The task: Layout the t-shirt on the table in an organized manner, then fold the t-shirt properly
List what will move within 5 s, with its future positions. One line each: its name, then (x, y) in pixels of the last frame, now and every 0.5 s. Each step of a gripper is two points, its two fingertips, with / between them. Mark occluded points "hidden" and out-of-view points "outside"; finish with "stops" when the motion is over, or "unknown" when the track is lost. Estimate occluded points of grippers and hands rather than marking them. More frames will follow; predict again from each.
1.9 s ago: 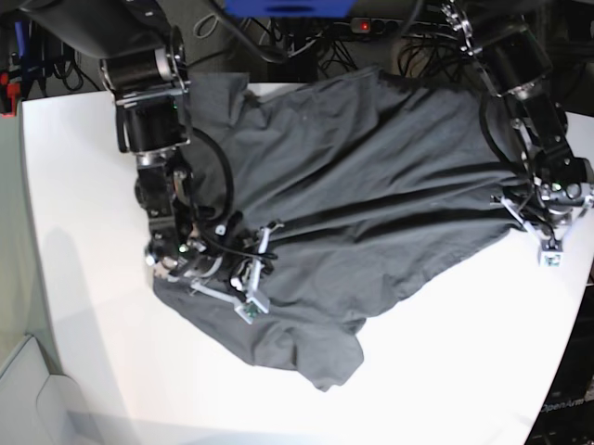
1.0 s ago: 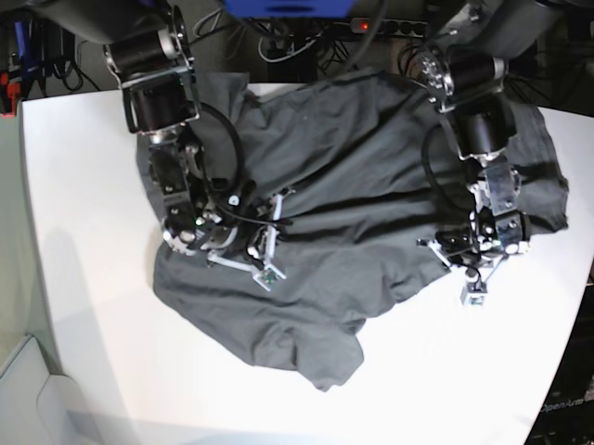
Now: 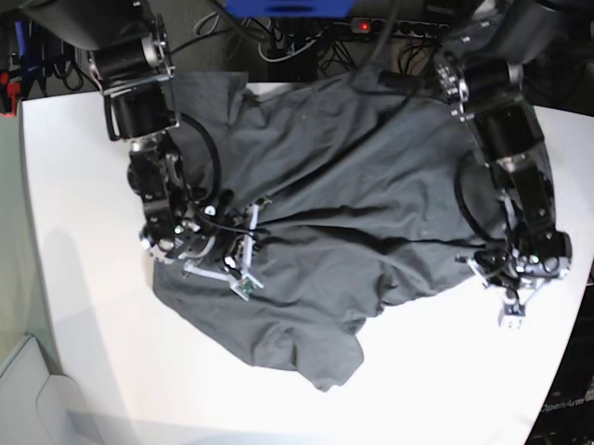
dark grey t-shirt: (329, 207) (329, 207) (329, 207) (329, 206) (330, 205) (330, 205) (331, 205) (335, 203) (339, 201) stops
robot's left gripper: (500, 274)/(491, 273) (485, 271)/(476, 269) (425, 285)/(417, 284) (428, 282)/(420, 282) (437, 302)/(429, 302) (461, 302)/(453, 301) (486, 233)/(478, 232) (498, 198)/(490, 196) (513, 183)/(505, 180) (514, 229)/(505, 226) (484, 238)/(476, 235)
robot's right gripper: (258, 243)/(257, 244) (288, 227)/(287, 229) (345, 191)/(344, 193) (350, 160)/(349, 161) (354, 126)/(353, 127) (339, 146)/(338, 148) (338, 164)/(337, 166) (338, 169)/(337, 171) (338, 178)/(337, 180) (342, 167)/(341, 168) (362, 153)/(361, 154)

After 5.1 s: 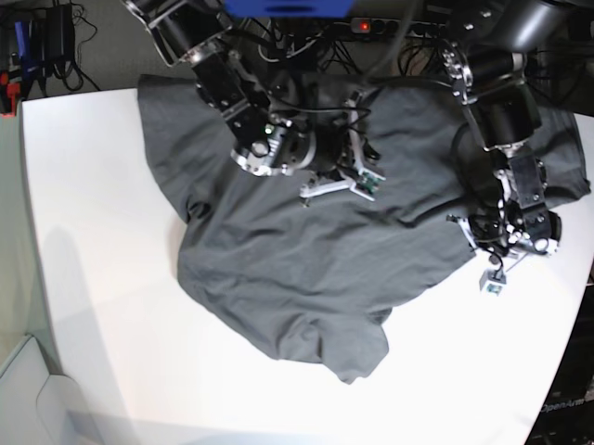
robot's left gripper: (483, 237)/(475, 235) (481, 242)/(473, 240) (473, 247)/(466, 245) (461, 269)/(453, 268) (460, 291)/(452, 289) (480, 306)/(472, 304) (497, 192)/(489, 188) (501, 198)/(494, 195) (477, 260)/(470, 258) (489, 313)/(482, 311) (495, 217)/(487, 214)
robot's right gripper: (376, 154)/(375, 155) (395, 144)/(394, 145) (384, 122)/(383, 124) (365, 121)/(364, 122) (327, 137)/(326, 138) (318, 177)/(317, 179) (298, 208)/(297, 210) (282, 209)/(281, 210) (264, 189)/(263, 191) (240, 199)/(239, 200) (229, 237)/(228, 239)

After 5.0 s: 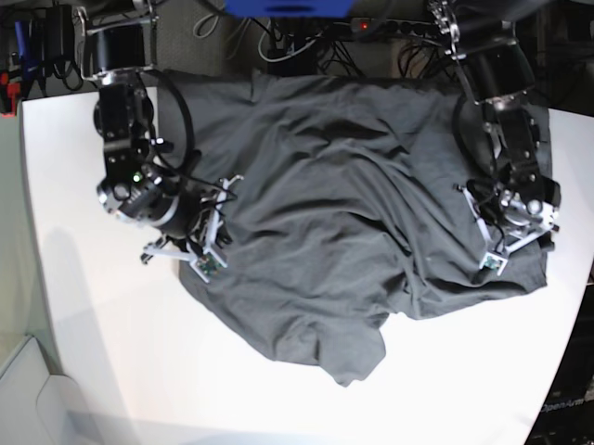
dark grey t-shirt: (347, 210) (349, 210) (342, 212) (329, 217) (327, 220) (325, 223) (323, 225) (317, 229) (315, 230) (321, 229) (332, 226)
robot's left gripper: (495, 217)/(487, 214) (489, 177)/(481, 173) (492, 176)/(483, 172) (491, 177)/(482, 173) (496, 170)/(488, 167) (493, 214)/(485, 211) (507, 210)/(499, 208) (509, 210)/(501, 207) (513, 206)/(505, 203) (527, 259)/(518, 256) (439, 273)/(430, 269)
robot's right gripper: (229, 237)/(228, 239) (240, 287)/(239, 288) (234, 281)/(233, 281) (151, 292)/(150, 292) (145, 310)/(144, 310) (150, 234)/(149, 234) (165, 192)/(164, 192) (126, 177)/(124, 177) (101, 194)/(100, 194) (177, 228)/(176, 228) (273, 197)/(271, 198)

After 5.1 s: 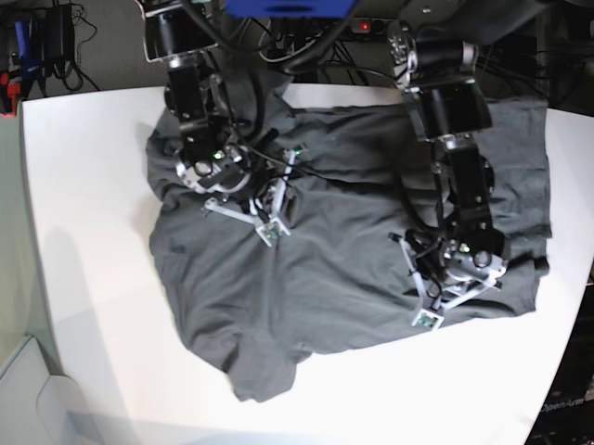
robot's left gripper: (430, 272)/(422, 268) (388, 254)/(380, 250) (411, 259)/(403, 256) (411, 259)/(403, 256) (413, 270)/(405, 267) (430, 270)/(422, 267) (415, 303)/(407, 300) (376, 276)/(368, 273) (407, 261)/(399, 258) (416, 256)/(409, 253) (416, 256)/(408, 252)
robot's right gripper: (284, 192)/(282, 193) (248, 209)/(246, 210) (190, 180)/(188, 181) (166, 160)/(164, 161) (158, 160)/(156, 161) (165, 208)/(164, 209) (225, 230)/(224, 231) (187, 233)/(185, 234) (189, 191)/(187, 192) (146, 195)/(145, 195) (107, 195)/(106, 195)

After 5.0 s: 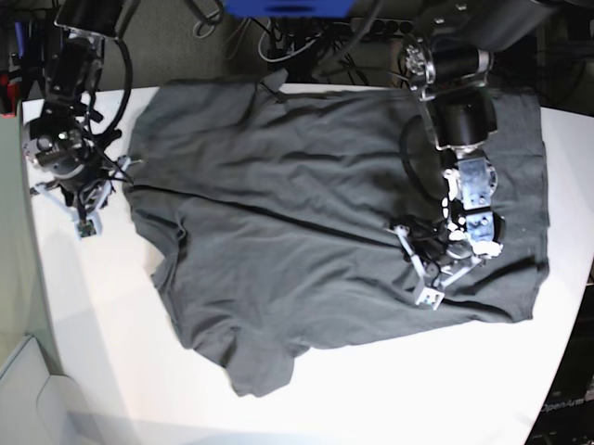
dark grey t-shirt: (327, 217) (327, 217) (327, 217) (327, 217) (314, 218) (314, 218) (313, 218) (310, 219) (310, 219) (310, 220) (310, 228)
robot's left gripper: (416, 256)/(408, 253) (442, 267)/(433, 264) (471, 203)/(462, 199) (487, 156)/(479, 152) (504, 154)/(495, 151) (511, 153)/(503, 150) (507, 149)/(499, 145) (519, 165)/(511, 162) (498, 219)/(490, 217) (471, 225)/(463, 223) (473, 238)/(465, 236)
robot's right gripper: (108, 200)/(107, 201) (177, 290)/(176, 291) (212, 315)/(211, 315) (180, 304)/(179, 304) (129, 326)/(127, 326) (200, 304)/(199, 304) (174, 303)/(173, 303) (132, 322)/(131, 322) (184, 291)/(183, 292) (180, 220)/(178, 221) (187, 261)/(186, 261)

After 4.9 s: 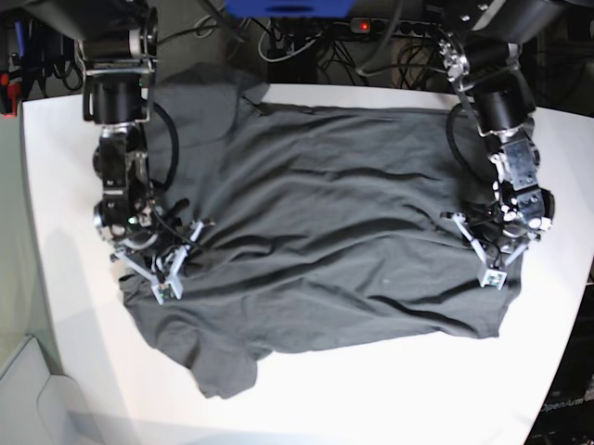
robot's left gripper: (471, 234)/(463, 232) (476, 242)/(468, 240) (487, 274)/(479, 272) (467, 292)/(459, 292) (458, 289)/(450, 289) (481, 313)/(473, 315) (480, 288)/(471, 288) (486, 189)/(477, 189) (492, 194)/(484, 193) (499, 177)/(491, 176) (522, 219)/(513, 218)
robot's right gripper: (187, 251)/(186, 251) (182, 270)/(181, 270) (188, 298)/(187, 299) (208, 321)/(206, 322) (212, 306)/(211, 306) (180, 332)/(179, 332) (151, 312)/(150, 312) (163, 232)/(162, 232) (165, 201)/(164, 201) (164, 173)/(162, 174) (163, 240)/(161, 241)

